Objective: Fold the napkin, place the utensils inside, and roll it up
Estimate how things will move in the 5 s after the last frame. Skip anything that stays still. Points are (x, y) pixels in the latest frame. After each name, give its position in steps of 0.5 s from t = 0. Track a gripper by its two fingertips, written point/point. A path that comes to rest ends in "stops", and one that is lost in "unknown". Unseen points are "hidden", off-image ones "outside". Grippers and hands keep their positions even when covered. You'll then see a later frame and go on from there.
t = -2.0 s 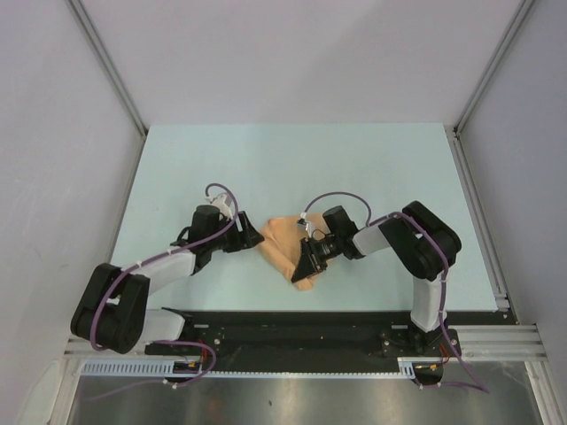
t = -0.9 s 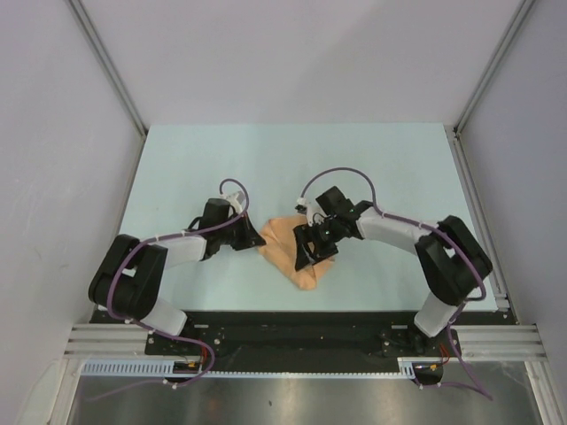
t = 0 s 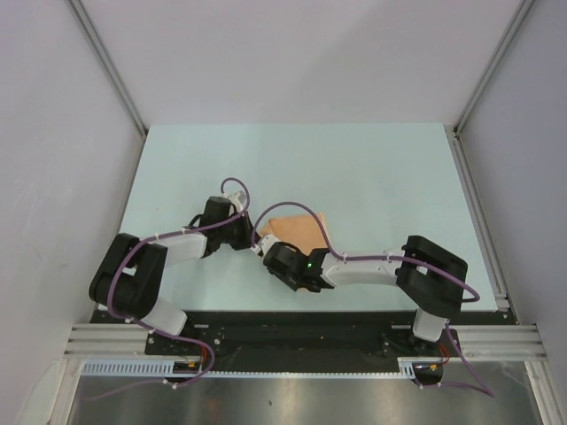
orange cloth napkin: (298, 246) (296, 247) (293, 252) (291, 254) (291, 254) (291, 253) (291, 251) (289, 258) (286, 265) stops
robot's left gripper: (264, 243)/(264, 243) (250, 237)/(265, 234) (253, 242)/(268, 239) (264, 247)/(264, 247) (263, 247)/(263, 247) (263, 247)/(263, 247) (264, 247)/(264, 247) (245, 237)/(263, 232) (240, 251)/(257, 246) (253, 257)/(260, 255) (259, 259)/(259, 259)
robot's right gripper: (291, 278)/(296, 271) (291, 277)/(296, 273) (289, 283)/(291, 282) (289, 284)/(291, 283) (283, 257)/(294, 247) (275, 279)/(287, 259) (275, 274)/(282, 263) (277, 268)/(277, 268) (273, 283)/(273, 283) (274, 282)/(275, 282) (286, 262)/(295, 258)

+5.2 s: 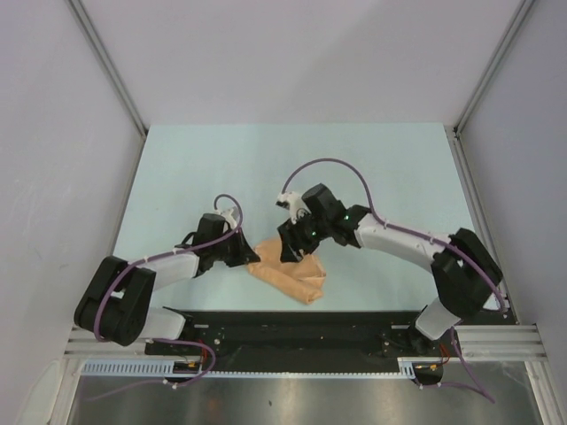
robot's left gripper: (259, 259)/(259, 259) (258, 258)/(258, 258) (258, 258)/(258, 258) (259, 254)/(259, 254) (242, 240)/(259, 236) (243, 261)/(258, 257) (261, 260)/(261, 260) (264, 255)/(264, 255) stops
robot's right gripper: (281, 260)/(292, 249) (277, 294)/(285, 275) (279, 291)/(287, 272) (278, 282)/(281, 276) (278, 282)/(279, 280) (280, 284)/(281, 284) (281, 284)/(283, 284) (282, 262)/(291, 254) (280, 282)/(290, 264) (279, 285)/(288, 267) (283, 281)/(292, 266)

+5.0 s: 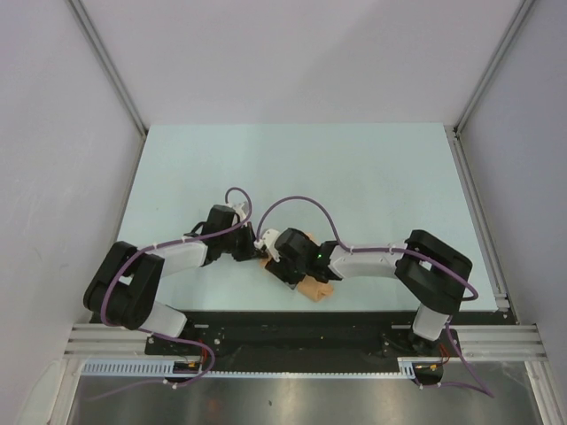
orange cloth napkin: (298, 267) (292, 274) (292, 278) stops
robot's left gripper: (267, 256)/(267, 256) (250, 240)/(266, 236) (248, 261)/(263, 257) (265, 262)/(265, 262) (268, 259)/(268, 259) (268, 260)/(268, 260) (268, 260)/(268, 260) (254, 252)/(268, 248) (254, 261)/(267, 257) (268, 262)/(272, 261) (273, 259)/(274, 259)
robot's right gripper: (283, 279)/(291, 266) (281, 277)/(283, 275) (278, 283)/(279, 282) (279, 281)/(285, 278) (271, 284)/(282, 269) (276, 288)/(288, 271) (283, 284)/(288, 277) (285, 281)/(286, 279) (283, 281)/(284, 280) (283, 281)/(285, 280) (278, 272)/(290, 260)

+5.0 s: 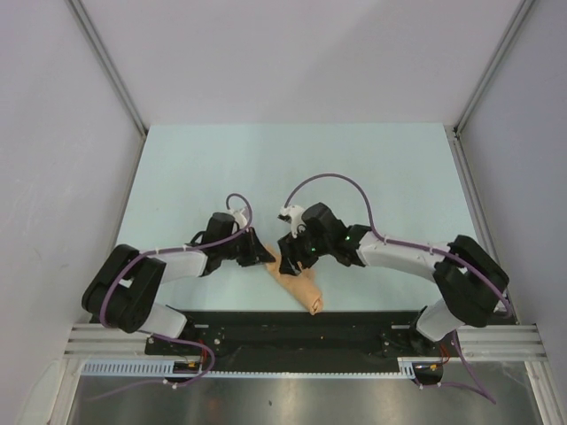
orange cloth napkin: (295, 280) (295, 281) (297, 279) (297, 275) (300, 272) (303, 274) (301, 277) (302, 276) (303, 273) (306, 272) (310, 265)
robot's left gripper: (273, 260)/(274, 259) (274, 260)/(275, 259) (272, 260)/(276, 259) (255, 246)/(267, 242) (254, 253)/(267, 249) (276, 258)/(283, 255) (283, 255)/(284, 255) (282, 255)/(284, 255) (279, 255)/(287, 254) (267, 245)/(281, 241) (240, 229)/(256, 223)
robot's right gripper: (280, 272)/(291, 261) (279, 288)/(290, 271) (281, 289)/(291, 273) (286, 276)/(289, 272) (287, 273)/(289, 271) (287, 275)/(290, 273) (286, 265)/(300, 252) (281, 287)/(295, 269) (287, 281)/(300, 264) (289, 273)/(303, 261) (299, 261)/(309, 257)

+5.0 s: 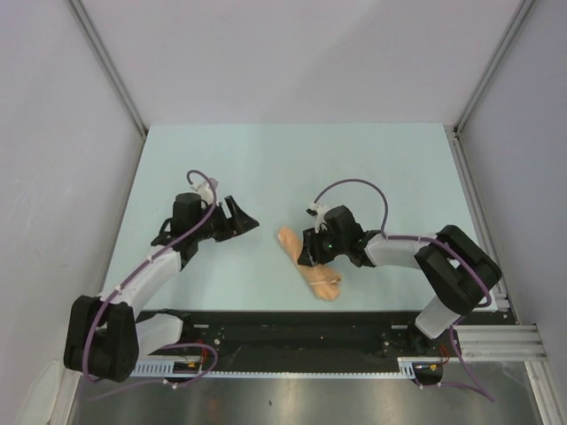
orange cloth napkin: (309, 265) (314, 262) (315, 261) (315, 261) (315, 261) (312, 262) (291, 268) (291, 269) (291, 271) (305, 256) (329, 228)
robot's left gripper: (241, 229)/(257, 223) (238, 235)/(255, 228) (237, 236)/(254, 230) (234, 237)/(252, 231) (233, 237)/(251, 231) (233, 236)/(250, 229) (253, 245)/(269, 239) (268, 251)/(277, 248) (271, 249)/(277, 248) (264, 243)/(281, 238) (231, 218)/(249, 208)
robot's right gripper: (299, 262)/(308, 258) (302, 261)/(319, 255) (300, 259)/(321, 249) (300, 261)/(326, 252) (299, 267)/(321, 259) (298, 263)/(307, 261) (278, 267)/(283, 265) (273, 270)/(283, 265) (268, 279)/(289, 264) (283, 270)/(292, 264) (312, 239)/(321, 237)

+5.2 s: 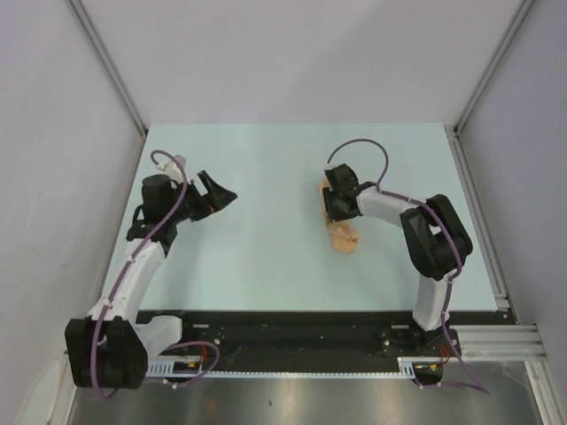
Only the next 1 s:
orange cloth napkin: (338, 217) (350, 206) (349, 205)
robot's left gripper: (215, 205)/(235, 195) (198, 207)/(218, 197) (188, 200)/(211, 195)
robot's right gripper: (331, 219)/(340, 217) (336, 209)/(359, 204) (344, 184)/(372, 179)

